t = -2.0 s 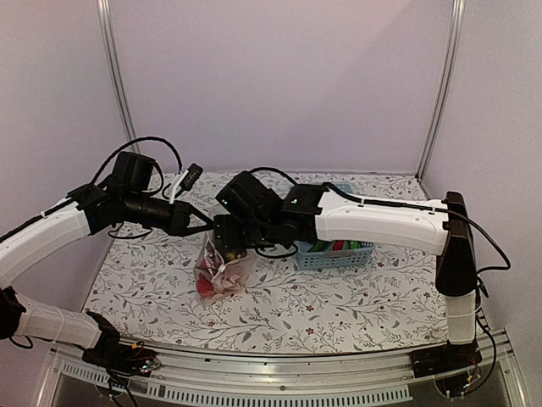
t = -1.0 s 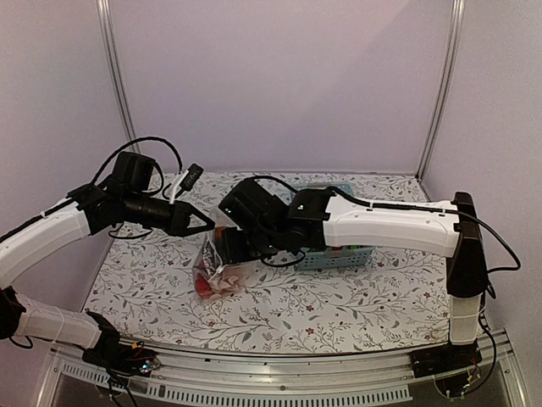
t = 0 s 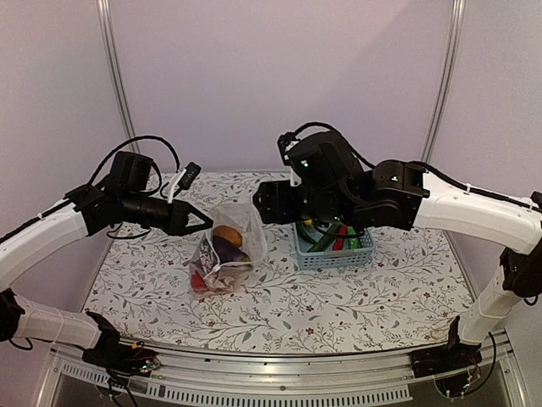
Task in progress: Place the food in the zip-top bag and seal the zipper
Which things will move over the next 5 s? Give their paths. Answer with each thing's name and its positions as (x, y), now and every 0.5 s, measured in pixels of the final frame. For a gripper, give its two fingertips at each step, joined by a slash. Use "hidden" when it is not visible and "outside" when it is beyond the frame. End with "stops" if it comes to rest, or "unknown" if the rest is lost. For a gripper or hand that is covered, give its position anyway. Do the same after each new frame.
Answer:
yellow corn cob: (313, 219) (313, 219) hidden hidden hidden hidden hidden hidden (322, 184) (284, 224) (267, 251)
purple eggplant: (229, 251) (229, 251) (229, 251) (229, 251) (229, 251) (229, 251) (229, 251) (230, 251) (231, 254) (233, 257) (234, 261)
robot's left gripper: (212, 224)/(212, 224) (211, 224)/(211, 224) (211, 223)/(211, 223) (211, 223)/(211, 223) (211, 223)/(211, 223) (211, 223)/(211, 223) (211, 223)/(211, 223) (211, 223)/(211, 223) (214, 226)/(214, 226) (216, 228)/(216, 228) (221, 234)/(221, 234)
robot's right gripper: (255, 200)/(288, 196) (302, 206)/(331, 206) (309, 220)/(333, 220) (306, 222)/(328, 223) (305, 219)/(324, 220) (305, 220)/(322, 221) (308, 220)/(322, 220) (317, 215)/(330, 215) (323, 200)/(336, 199) (289, 239)/(302, 236) (266, 268)/(280, 266)

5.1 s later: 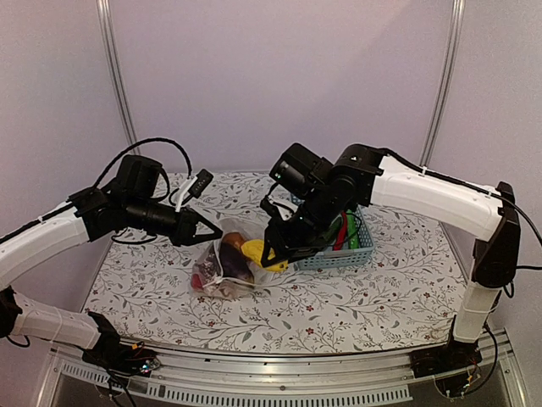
clear polka-dot zip-top bag: (231, 261) (232, 261) (233, 261) (233, 261) (232, 259) (233, 259) (232, 258) (234, 255) (246, 253) stops
yellow corn cob: (264, 255) (256, 248) (248, 246) (249, 252) (248, 250) (247, 249) (248, 250) (246, 247) (253, 245) stops
brown potato: (235, 243) (239, 246) (238, 246) hidden hidden hidden hidden hidden (273, 257) stops
robot's left gripper: (221, 234)/(221, 234) (223, 236)/(223, 236) (223, 236)/(223, 236) (222, 235)/(222, 235) (217, 230)/(217, 230) (217, 230)/(217, 230) (218, 230)/(218, 230) (217, 211)/(217, 211) (202, 224)/(219, 234) (182, 258)/(204, 268) (188, 258)/(199, 261)
robot's right gripper: (264, 265)/(279, 264) (250, 261)/(266, 260) (245, 257)/(263, 254) (238, 254)/(263, 249) (253, 243)/(277, 238) (263, 252)/(276, 250) (268, 250)/(269, 250) (254, 228)/(254, 228) (256, 229)/(256, 229) (257, 225)/(257, 225) (257, 225)/(257, 225)

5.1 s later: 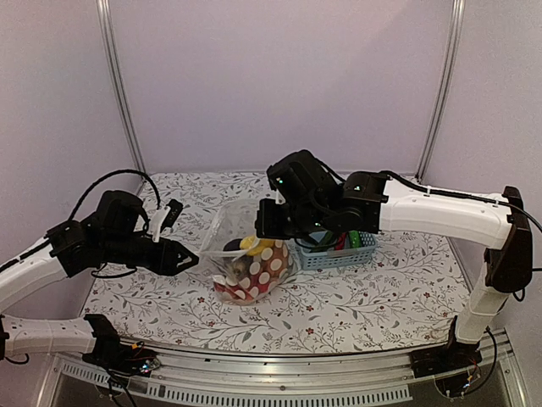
brown potato: (274, 257) (274, 257) (272, 261) (270, 264) stops
robot's left gripper: (188, 258)/(198, 261) (189, 261)/(194, 263) (192, 249)/(192, 249) (190, 233)/(190, 233) (184, 239)/(184, 239) (183, 238)/(183, 238) (183, 236)/(183, 236) stops
robot's right gripper: (257, 225)/(257, 225) (258, 224)/(258, 224) (266, 218)/(266, 218) (278, 214)/(278, 214) (284, 211)/(305, 213) (325, 206)/(351, 208) (330, 220)/(349, 221) (303, 228)/(319, 228) (298, 234)/(313, 234) (318, 226)/(331, 225) (313, 215)/(327, 215)

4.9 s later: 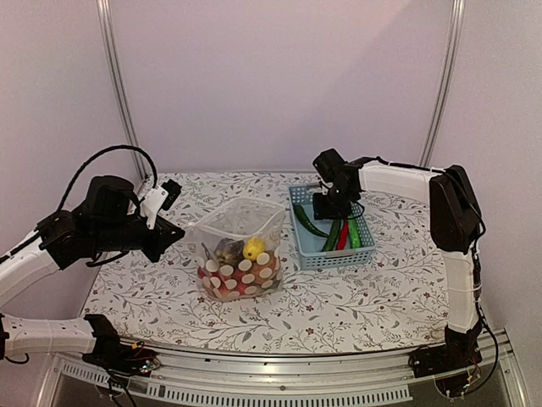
curved green cucumber: (308, 224) (308, 224) (309, 225) (310, 215) (304, 173) (260, 175) (244, 197) (240, 213) (244, 222) (247, 231) (247, 234)
robot's left gripper: (183, 234)/(183, 234) (183, 233)/(183, 233) (183, 233)/(183, 233) (183, 233)/(183, 233) (191, 231)/(191, 231) (195, 229)/(195, 229) stops
robot's right gripper: (316, 217)/(330, 217) (306, 219)/(320, 218) (304, 225)/(311, 224) (312, 211)/(316, 211) (322, 157)/(326, 158) (256, 181)/(259, 179) (234, 208)/(238, 205) (244, 226)/(247, 222) (248, 229)/(255, 222) (243, 226)/(253, 216) (229, 230)/(242, 216)

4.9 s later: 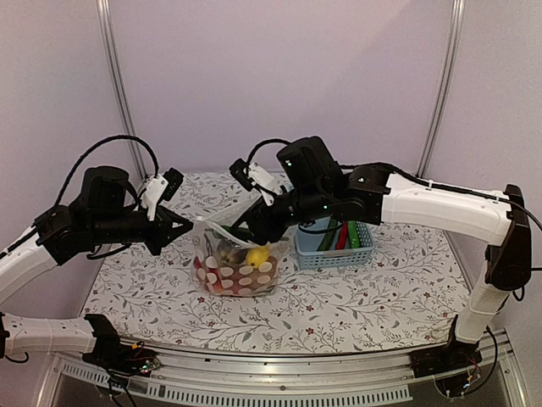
clear polka-dot zip-top bag: (241, 248) (242, 249) (242, 249) (242, 249) (250, 251) (264, 269) (265, 271) stops
yellow corn cob: (257, 255) (260, 257) (259, 256) (259, 256) (267, 257) (277, 279) stops
curved green cucumber: (246, 233) (249, 236) (249, 236) (249, 236) (253, 235) (265, 257) stops
purple eggplant: (232, 251) (232, 254) (232, 254) (232, 254) (239, 255) (254, 271) stops
brown potato: (264, 269) (266, 270) (266, 270) (266, 270) (276, 270) (287, 288) stops
robot's left gripper: (192, 226)/(192, 226) (194, 229)/(194, 229) (194, 229)/(194, 229) (193, 229)/(193, 229) (188, 225)/(188, 225) (209, 245)/(209, 245) stops
robot's right gripper: (231, 232)/(244, 219) (237, 228)/(259, 211) (286, 216)/(309, 204) (289, 216)/(296, 213) (299, 217)/(299, 217) (305, 247)/(312, 243) (265, 223)/(281, 207) (220, 243)/(229, 225) (210, 250)/(216, 235) (213, 244)/(215, 240) (214, 241)/(215, 239)

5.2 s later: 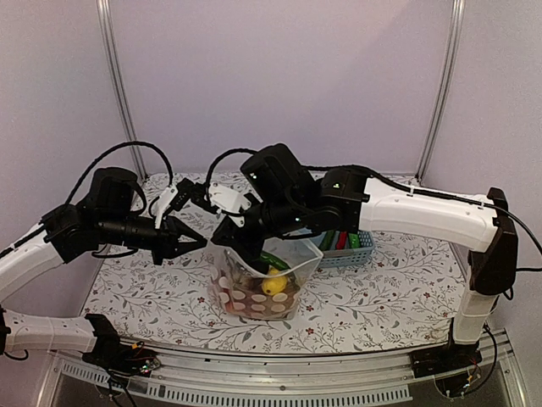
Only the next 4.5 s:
curved green cucumber: (266, 259) (264, 258) (262, 257) (261, 257) (259, 256) (258, 256) stops
purple eggplant: (252, 272) (250, 272) (247, 271) (245, 270) (245, 269) stops
brown potato: (285, 290) (283, 290) (280, 290) (279, 289) stops
robot's left gripper: (205, 241)/(205, 241) (204, 238)/(204, 238) (202, 236)/(202, 236) (201, 233)/(201, 233) (199, 231)/(199, 231) (197, 229)/(197, 229) (195, 227)/(195, 227) (194, 226)/(194, 226) (197, 229)/(197, 229) (199, 231)/(199, 231)
robot's right gripper: (214, 240)/(215, 238) (219, 238)/(220, 236) (223, 238)/(224, 236) (227, 237)/(227, 235) (231, 238)/(232, 236) (236, 239)/(237, 237) (240, 242)/(241, 240) (242, 243)/(243, 241) (245, 252)/(253, 239) (255, 256)/(274, 226)

